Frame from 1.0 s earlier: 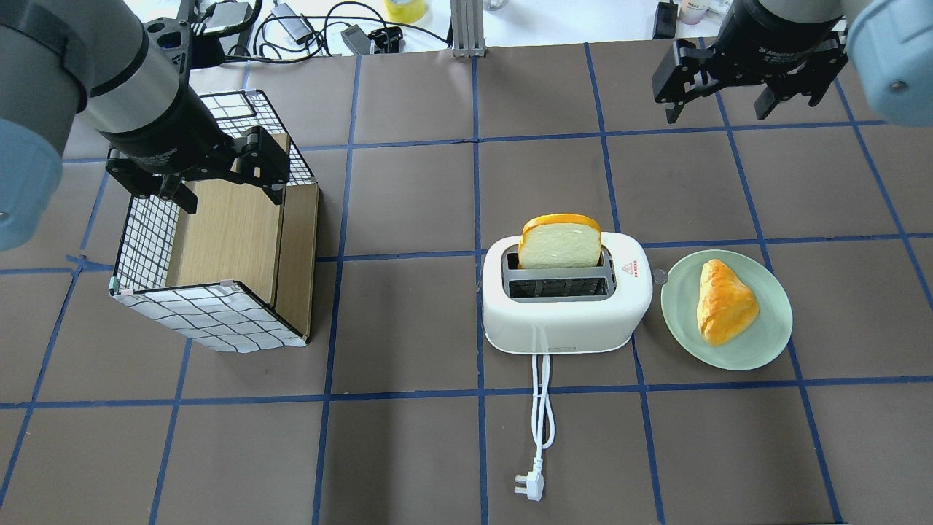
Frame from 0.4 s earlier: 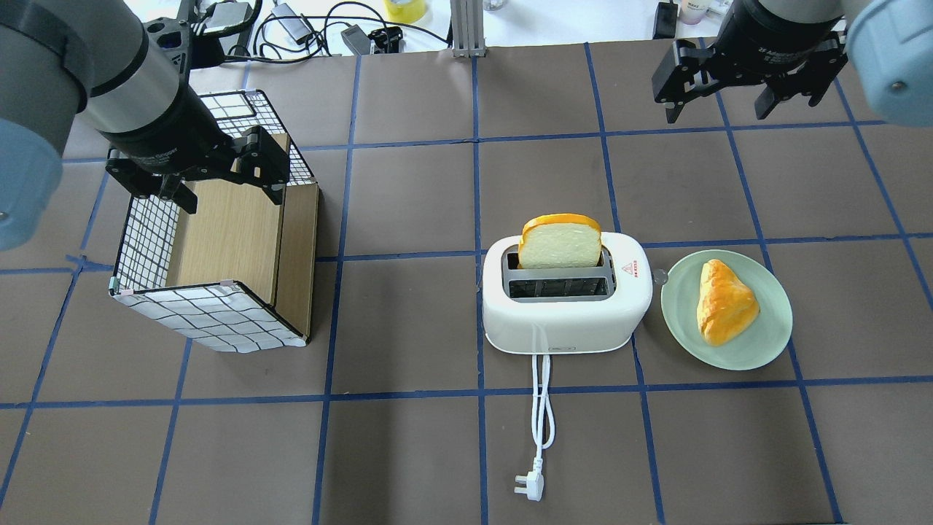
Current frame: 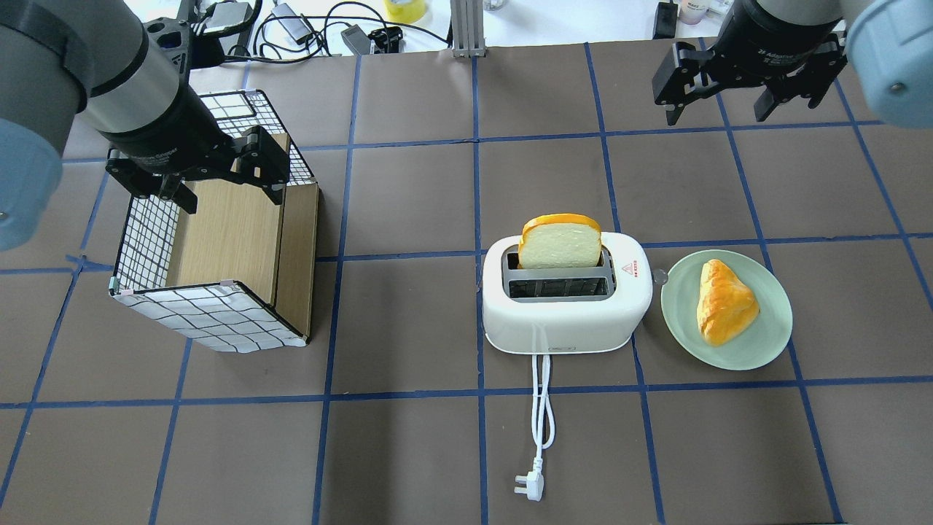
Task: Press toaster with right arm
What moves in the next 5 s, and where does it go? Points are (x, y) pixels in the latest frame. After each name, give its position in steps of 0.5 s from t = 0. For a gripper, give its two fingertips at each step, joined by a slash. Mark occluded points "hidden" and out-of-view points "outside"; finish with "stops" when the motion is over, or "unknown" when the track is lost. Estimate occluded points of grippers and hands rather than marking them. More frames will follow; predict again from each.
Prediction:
robot's right gripper: (671, 119)/(753, 116) (676, 150)/(721, 149) (684, 204)/(684, 204) (671, 242)/(672, 242) (666, 267)/(666, 267) (665, 281)/(665, 281) (661, 283)/(661, 283) (658, 282)/(658, 282) (656, 282)/(656, 282) (649, 284)/(649, 284) (656, 277)/(656, 277)

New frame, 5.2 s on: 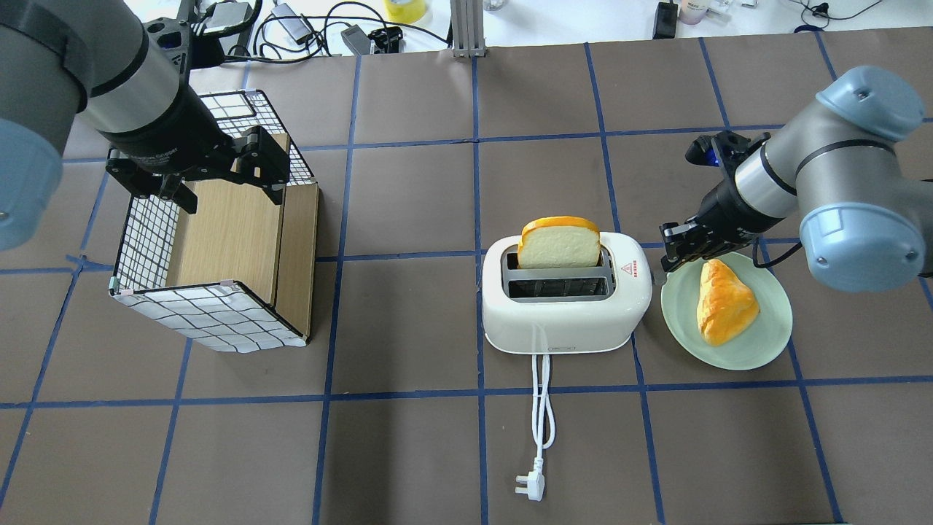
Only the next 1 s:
robot's right gripper: (666, 267)/(666, 267) (712, 223)/(712, 223) (755, 163)/(756, 163)

